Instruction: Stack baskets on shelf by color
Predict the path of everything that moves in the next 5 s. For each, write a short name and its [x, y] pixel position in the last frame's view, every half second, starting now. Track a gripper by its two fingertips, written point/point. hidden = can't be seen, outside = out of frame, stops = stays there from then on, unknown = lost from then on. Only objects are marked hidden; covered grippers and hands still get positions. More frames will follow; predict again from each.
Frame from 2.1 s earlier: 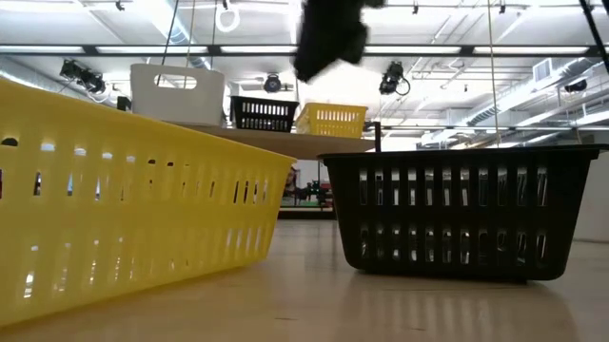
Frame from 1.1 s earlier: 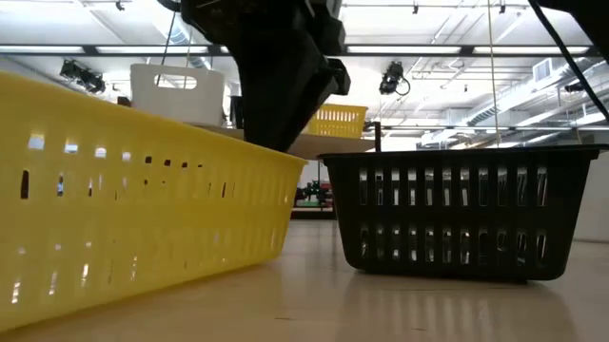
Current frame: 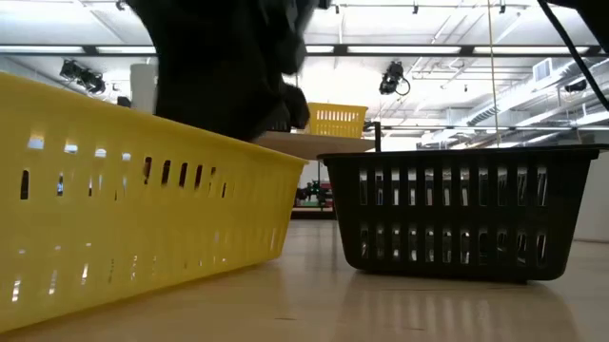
yellow slotted basket: [133, 202] [180, 203] [227, 205] [256, 205] [257, 205] [258, 205] [270, 172] [299, 90] [320, 14] [326, 35] [325, 67]
robot's right gripper: [164, 183]/[186, 191] [293, 217]/[301, 211] [286, 185]/[294, 181] [224, 93]/[241, 104] [237, 169]/[268, 174] [239, 213]/[266, 209] [252, 211]/[253, 211] [294, 79]/[294, 79] [316, 3]/[316, 3] [325, 36]/[325, 36] [328, 65]/[328, 65]

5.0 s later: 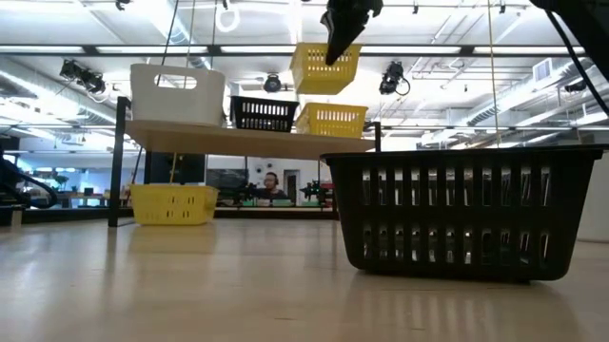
yellow slotted basket: [325, 67] [328, 82] [327, 93] [327, 94] [328, 99] [331, 116] stops
robot's right gripper: [328, 65]/[328, 65] [335, 83]/[335, 83] [334, 90]/[334, 90] [331, 90]/[331, 90] [330, 91]/[329, 92] [339, 107]/[338, 107] [338, 104]/[336, 105] [336, 92]/[334, 93] [327, 68]/[327, 71] [335, 55]/[334, 60] [387, 118]/[381, 127]

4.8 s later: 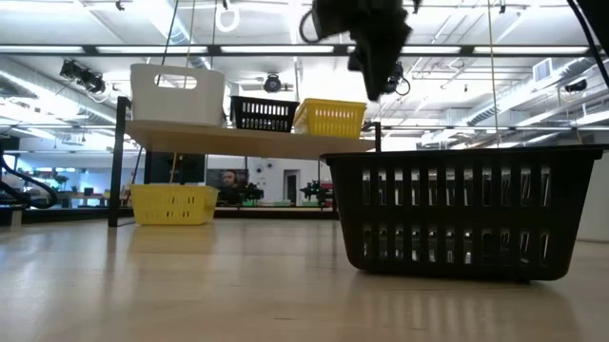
black slotted basket: [462, 213] [462, 213] [462, 213] [462, 213] [463, 213] [463, 213] [459, 212] [421, 210] stops
robot's right gripper: [379, 97]/[375, 104] [394, 135]/[390, 144] [409, 156]/[401, 164] [399, 153]/[393, 164] [398, 185]/[391, 190] [386, 184]/[381, 188] [419, 217]/[408, 215] [380, 205]/[377, 193] [349, 142]/[347, 143] [420, 128]/[408, 140] [433, 193]/[419, 196]

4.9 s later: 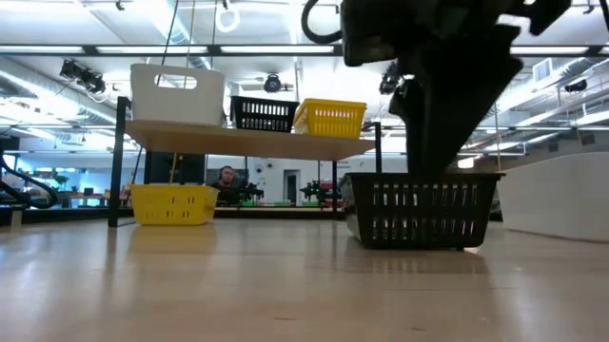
black slotted basket: [421, 210] [409, 210] [346, 164] [288, 56] [273, 45] [270, 59] [270, 66] [271, 71] [272, 77] [266, 104] [264, 112]
robot's right gripper: [431, 179]/[417, 186] [432, 240]/[424, 236] [363, 195]/[363, 195] [281, 53]/[281, 53] [270, 65]/[270, 65] [266, 73]/[266, 73] [268, 75]/[268, 75] [268, 75]/[268, 75] [267, 86]/[267, 86] stops

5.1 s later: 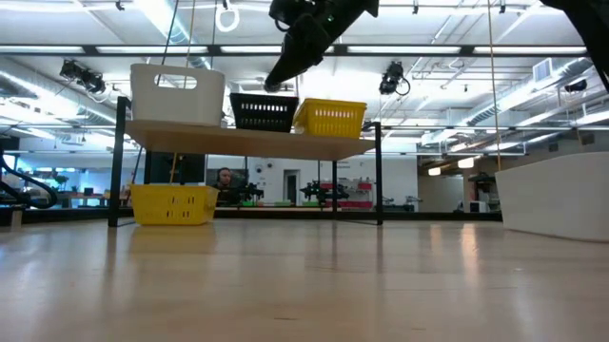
white plastic bin: hidden hidden hidden hidden hidden hidden hidden hidden hidden [18, 151] [73, 50]
robot's right gripper: [265, 83]/[265, 84] [297, 85]/[296, 88] [318, 80]/[317, 85] [372, 169]/[368, 171] [381, 206]/[377, 205] [358, 205]/[354, 203] stops

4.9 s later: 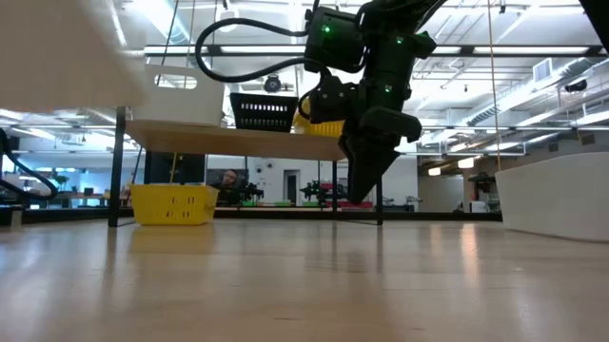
white plastic bin: [62, 54] [119, 32] [145, 27] [178, 20] [204, 16] [199, 25] [185, 42] [177, 55] [169, 68] [169, 80] [176, 87]
robot's left gripper: outside outside outside outside outside outside [197, 5]/[197, 5] [195, 16]/[195, 16] [178, 56]/[178, 55] stops
robot's right gripper: [354, 204]/[352, 204] [356, 205]/[354, 204] [364, 204]/[361, 205] [370, 202]/[366, 204] [376, 199]/[372, 201] [368, 197]/[365, 198] [279, 150]/[280, 153] [295, 155]/[295, 158] [299, 158]/[300, 161] stops

